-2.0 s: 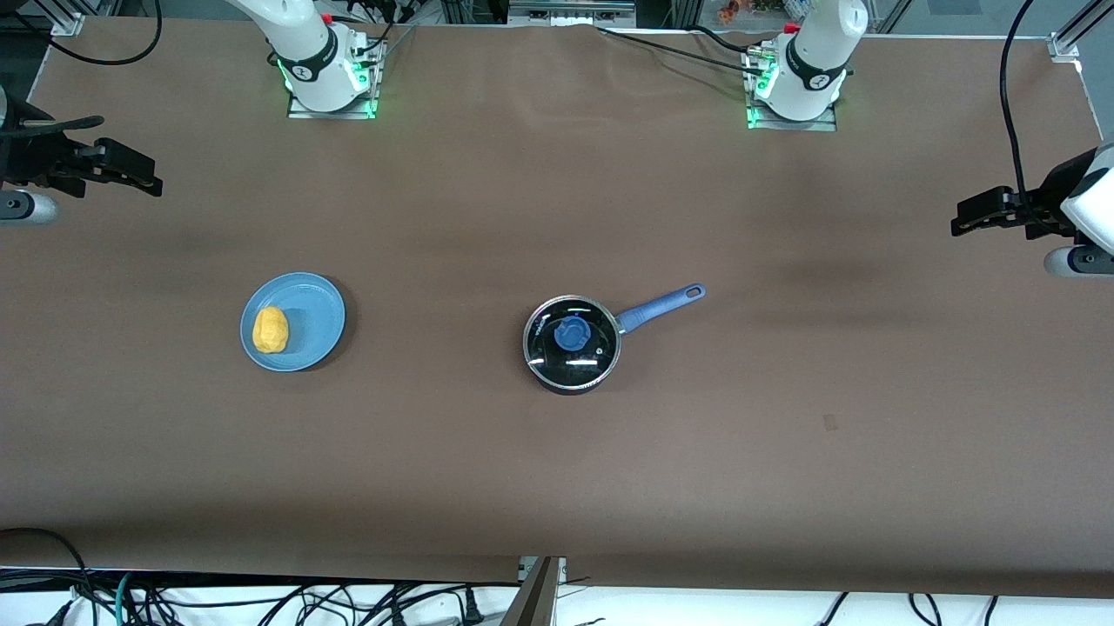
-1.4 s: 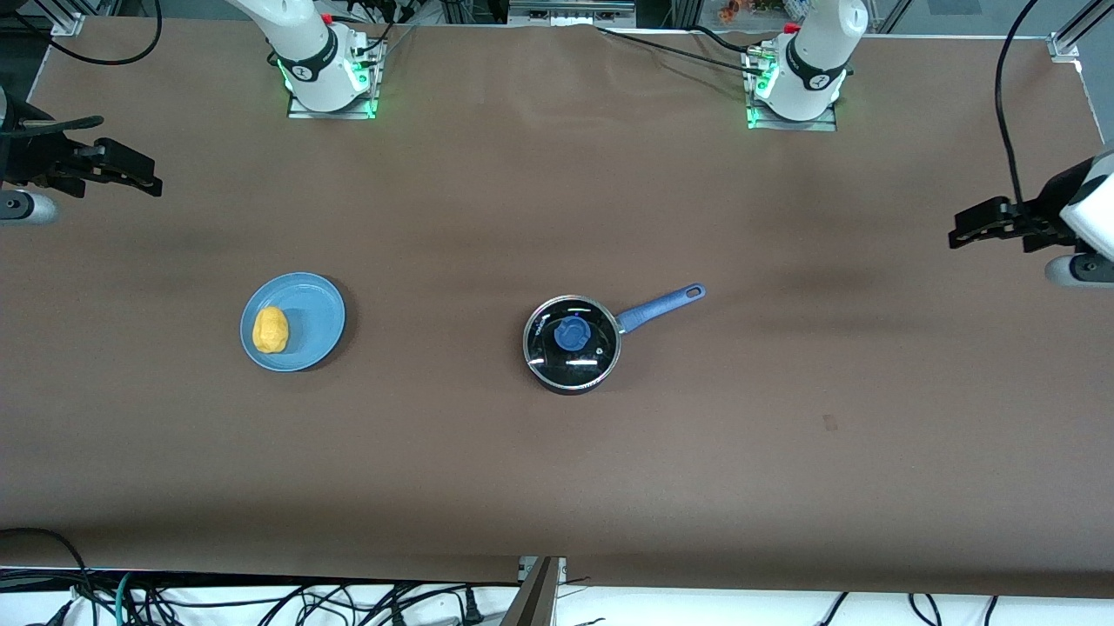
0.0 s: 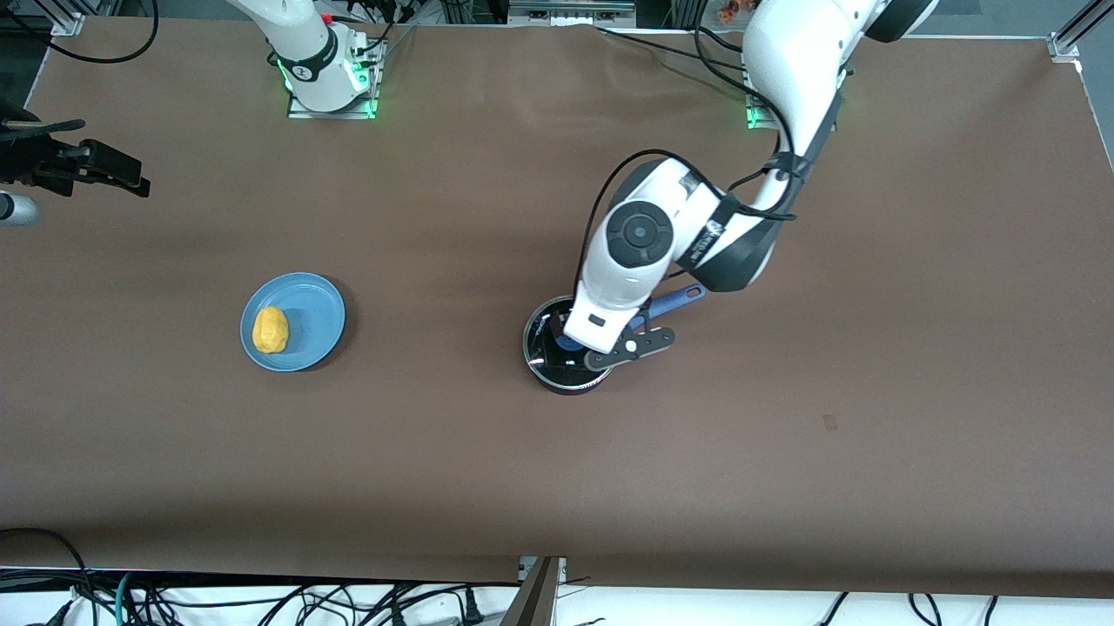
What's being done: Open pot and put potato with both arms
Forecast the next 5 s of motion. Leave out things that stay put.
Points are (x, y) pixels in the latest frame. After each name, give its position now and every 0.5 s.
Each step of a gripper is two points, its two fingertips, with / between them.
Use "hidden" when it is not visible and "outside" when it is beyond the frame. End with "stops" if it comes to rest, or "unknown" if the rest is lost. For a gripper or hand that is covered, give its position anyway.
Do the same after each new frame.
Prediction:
glass lid with blue knob: (571, 343) (571, 343) (571, 343) (571, 343) (571, 343) (571, 343) (573, 344) (585, 350) (685, 370) (826, 372) (886, 359)
yellow potato: (270, 329) (270, 329) (270, 329) (270, 329) (270, 329) (270, 329) (270, 329) (270, 329) (271, 330) (275, 332) (317, 334)
robot's left gripper: (569, 332)/(618, 317) (546, 333)/(593, 319) (544, 332)/(591, 318) (555, 344)/(601, 328) (556, 346)/(598, 331) (554, 343)/(589, 330) (556, 344)/(588, 332) (567, 346)/(600, 333) (674, 381)/(712, 375) (812, 372)/(850, 376) (878, 353)/(914, 358)
robot's right gripper: (74, 189)/(144, 190) (74, 189)/(144, 190) (74, 189)/(144, 190) (74, 190)/(144, 190) (73, 197)/(143, 198) (121, 221)/(185, 224) (187, 279)/(240, 281) (225, 333)/(273, 328) (247, 334)/(288, 329) (259, 334)/(289, 331) (298, 332)/(325, 336)

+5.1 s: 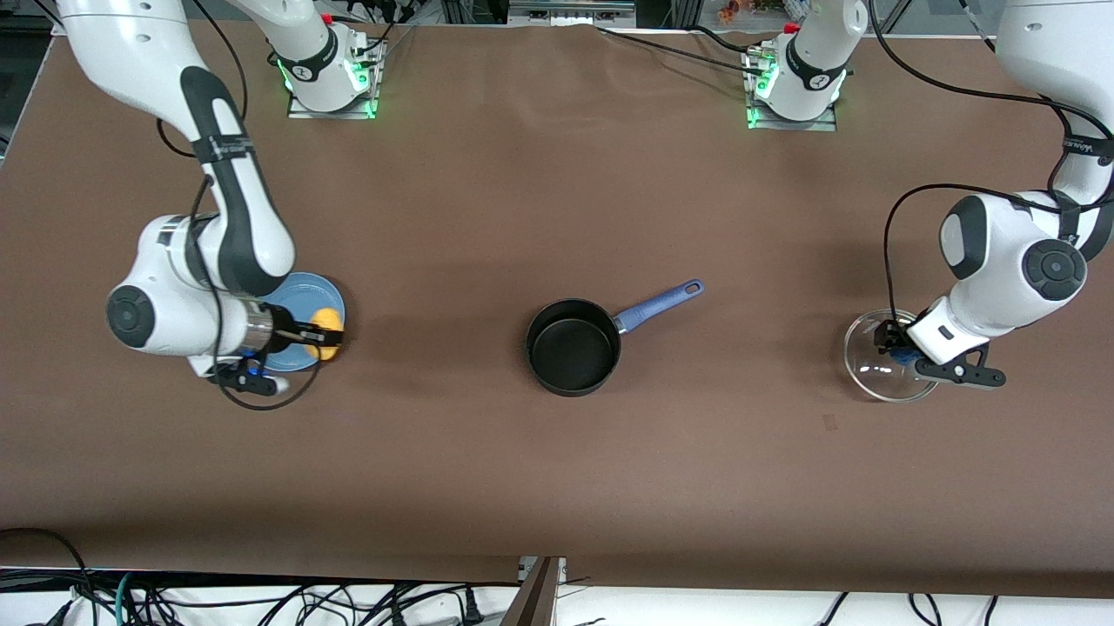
yellow potato: (324, 334) (460, 320) (574, 331) (577, 353) (577, 359) stops
robot's left gripper: (882, 350)/(917, 355) (885, 341)/(917, 345) (887, 347)/(932, 350) (920, 323)/(978, 318) (946, 239)/(1014, 234) (929, 239)/(996, 236) (924, 246)/(991, 244) (914, 245)/(982, 244) (910, 248)/(977, 247) (911, 255)/(979, 254) (921, 258)/(988, 256)
robot's right gripper: (311, 331)/(339, 337) (444, 312)/(465, 330) (567, 322)/(582, 344) (547, 324)/(573, 357) (425, 311)/(465, 339) (274, 242)/(328, 256) (131, 208)/(195, 207) (114, 197)/(183, 196) (104, 203)/(171, 205) (86, 202)/(156, 204) (65, 200)/(136, 203)

